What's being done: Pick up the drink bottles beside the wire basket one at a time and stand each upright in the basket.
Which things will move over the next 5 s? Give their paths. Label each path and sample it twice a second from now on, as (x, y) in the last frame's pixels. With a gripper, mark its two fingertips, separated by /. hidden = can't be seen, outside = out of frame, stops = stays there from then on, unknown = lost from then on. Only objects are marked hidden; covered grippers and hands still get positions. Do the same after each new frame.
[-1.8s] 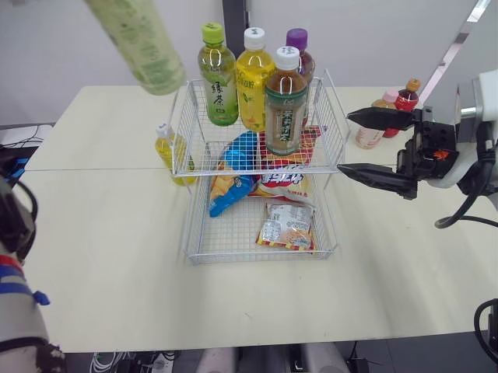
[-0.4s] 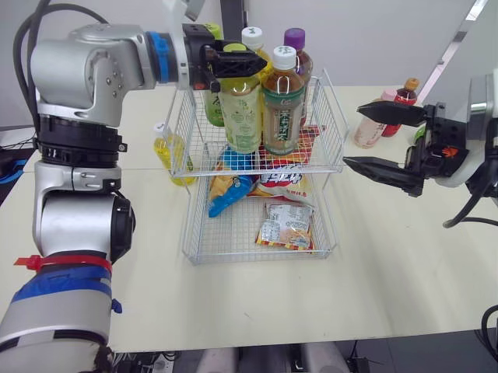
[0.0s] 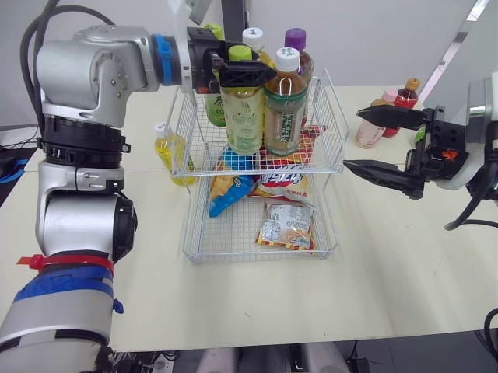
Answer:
left gripper: (277, 73)/(259, 54) (244, 48)/(219, 23) (140, 46)/(107, 22) (149, 76)/(115, 56) (158, 105)/(124, 90) (167, 135)/(133, 124) (176, 127)/(149, 117) (183, 125)/(155, 117) (190, 124)/(160, 116) (183, 126)/(167, 121) (178, 129)/(163, 125)
right gripper: (343, 162)/(356, 113) (344, 162)/(358, 113) (340, 166)/(352, 115) (322, 178)/(337, 128) (305, 190)/(321, 141) (287, 202)/(306, 154) (285, 199)/(304, 151) (282, 198)/(301, 150) (281, 200)/(300, 152) (279, 203)/(298, 155) (275, 197)/(295, 146)

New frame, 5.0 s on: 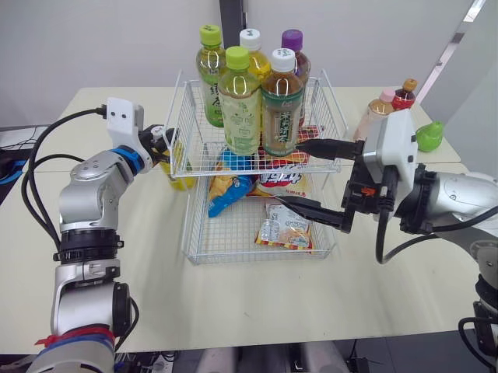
pale green bottle with green cap: (241, 104) (241, 104) (241, 104) (241, 104) (241, 104) (241, 104) (249, 105) (253, 106) stops
yellow pear drink bottle with white cap: (172, 159) (129, 106) (107, 53) (126, 31) (159, 53) (192, 75) (206, 86) (215, 100) (213, 102) stops
brown tea bottle with white cap: (284, 105) (284, 105) (284, 105) (284, 105) (284, 105) (284, 105) (290, 107) stops
left gripper: (178, 129)/(163, 125) (136, 62)/(123, 57) (111, 22)/(98, 16) outside outside (212, 19)/(200, 10) (228, 38)/(216, 28) (237, 59)/(227, 49) (238, 63)/(222, 48) (237, 65)/(212, 45) (193, 60)/(166, 38)
right gripper: (275, 197)/(295, 146) (314, 178)/(330, 129) (337, 170)/(350, 121) (336, 175)/(347, 124) (337, 173)/(349, 122) (338, 172)/(351, 120) (335, 165)/(354, 112) (337, 164)/(356, 111) (336, 166)/(356, 113) (335, 167)/(355, 114) (343, 157)/(363, 105)

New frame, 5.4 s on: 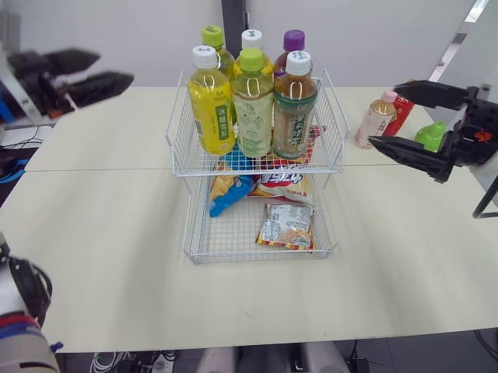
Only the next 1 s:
left gripper: (134, 77)/(100, 55) (127, 136)/(84, 124) (122, 183)/(72, 179)
right gripper: (368, 138)/(392, 89) (392, 155)/(422, 122) (411, 169)/(447, 149)

